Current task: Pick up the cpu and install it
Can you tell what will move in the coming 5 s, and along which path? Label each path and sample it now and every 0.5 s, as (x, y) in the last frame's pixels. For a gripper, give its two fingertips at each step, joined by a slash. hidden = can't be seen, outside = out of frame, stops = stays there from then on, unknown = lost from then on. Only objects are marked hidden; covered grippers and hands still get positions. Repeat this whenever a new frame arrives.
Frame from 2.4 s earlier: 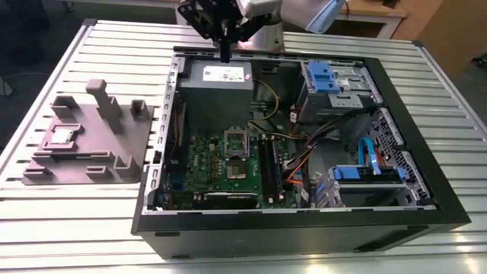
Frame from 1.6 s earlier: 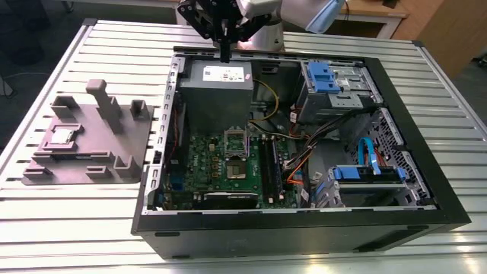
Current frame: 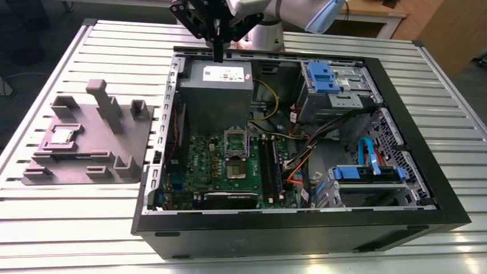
gripper: (220, 61)/(219, 61) (217, 61)/(217, 61) (214, 61)/(214, 61) (212, 61)/(211, 61) (209, 61)/(209, 61) (207, 61)/(207, 61) (205, 61)/(204, 61) (203, 61)/(203, 61) stops

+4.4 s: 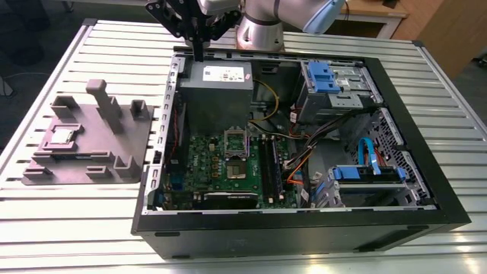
gripper: (201, 61)/(201, 61) (200, 61)/(199, 61) (199, 61)/(199, 61) (198, 61)/(198, 61) (197, 61)/(197, 61) (196, 61)/(196, 61) (195, 61)/(195, 61) (195, 61)/(195, 61) (193, 61)/(193, 61) (191, 61)/(191, 61) (188, 60)/(188, 60)

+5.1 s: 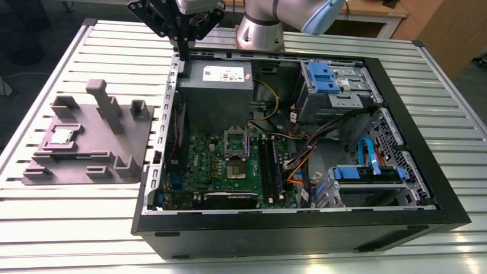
gripper: (187, 60)/(187, 60) (185, 60)/(185, 60) (182, 60)/(182, 60) (180, 60)/(180, 60) (178, 60)/(178, 60) (177, 60)/(176, 60) (175, 60)/(174, 60) (173, 60)/(173, 60) (171, 60)/(170, 60) (168, 60)/(168, 60) (165, 60)/(165, 60)

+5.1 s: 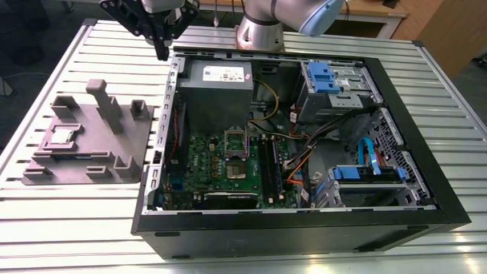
gripper: (165, 60)/(165, 60) (162, 60)/(162, 60) (160, 60)/(160, 60) (157, 60)/(157, 60) (155, 60)/(155, 60) (153, 60)/(152, 60) (150, 60)/(150, 60) (147, 60)/(147, 60) (144, 60)/(143, 60) (140, 60)/(140, 60) (136, 60)/(136, 60)

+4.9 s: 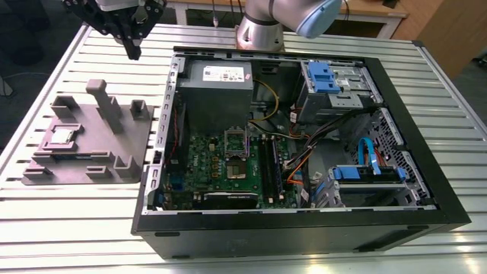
gripper: (137, 60)/(137, 60) (133, 60)/(132, 60) (128, 59)/(128, 59) (113, 59)/(113, 59) (99, 59)/(99, 59) (84, 60)/(84, 60) (69, 59)/(69, 59) (57, 59)/(56, 59) (52, 59)/(52, 59) (46, 59)/(46, 59) (38, 59)/(38, 59)

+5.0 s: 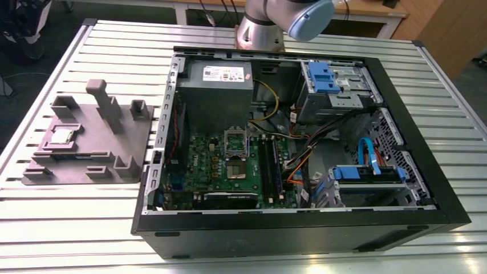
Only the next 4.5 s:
gripper: (38, 59)/(38, 59) (29, 58)/(29, 58) (21, 58)/(21, 58) (17, 58)/(17, 58) (17, 58)/(17, 58) (17, 58)/(17, 58) (20, 58)/(13, 58) (26, 58)/(6, 57) (32, 58)/outside (36, 59)/outside

